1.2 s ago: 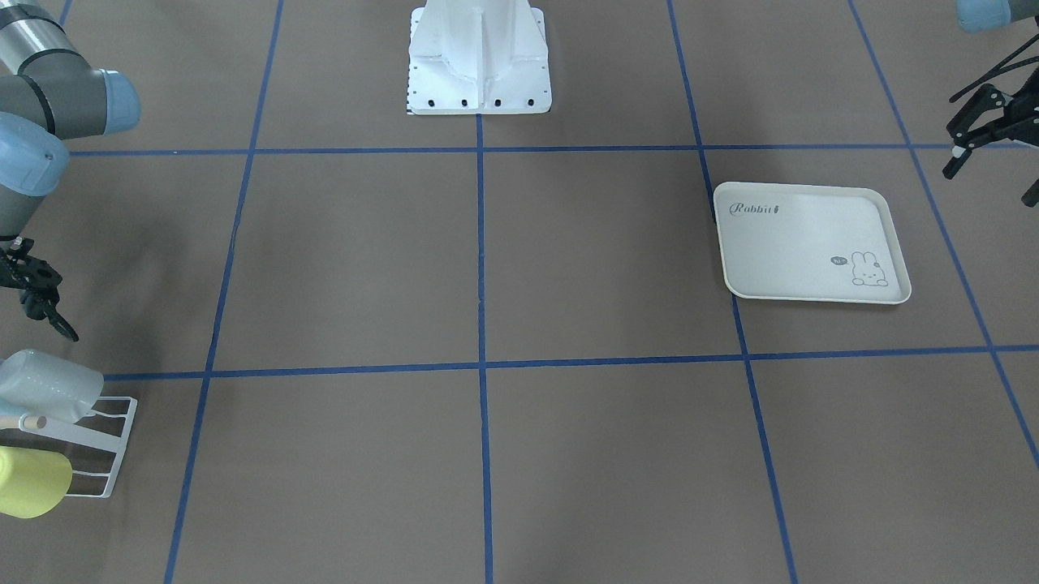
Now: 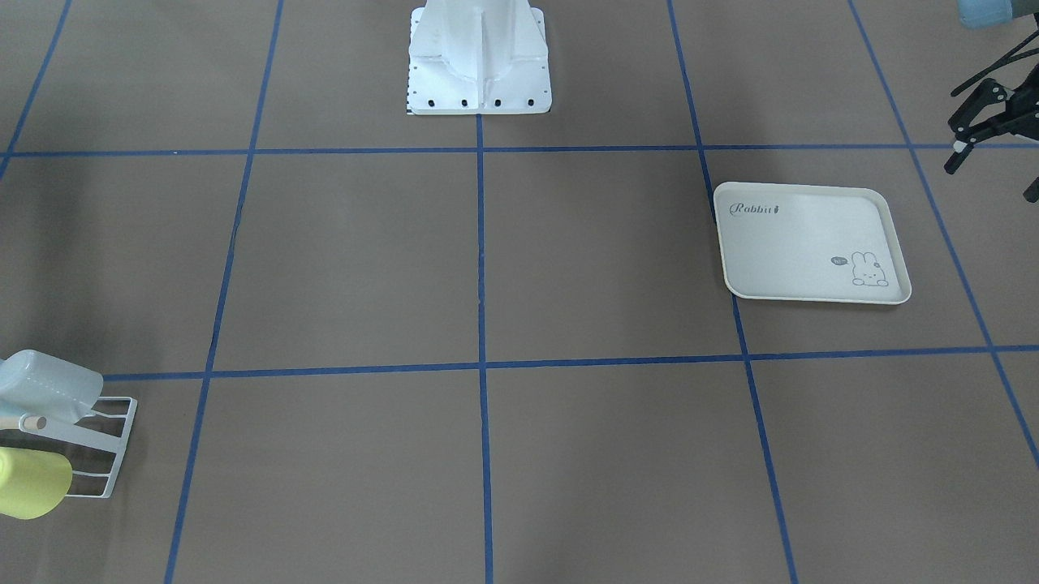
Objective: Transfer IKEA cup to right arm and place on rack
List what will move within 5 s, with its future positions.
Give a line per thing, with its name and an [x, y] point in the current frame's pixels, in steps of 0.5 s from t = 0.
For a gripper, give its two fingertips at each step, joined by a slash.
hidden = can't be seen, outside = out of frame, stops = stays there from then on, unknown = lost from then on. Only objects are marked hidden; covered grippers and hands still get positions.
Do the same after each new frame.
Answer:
robot's left gripper: [1025, 199]/[951, 173] [1029, 194]/[956, 170] outside/[1021, 180] outside outside outside stops

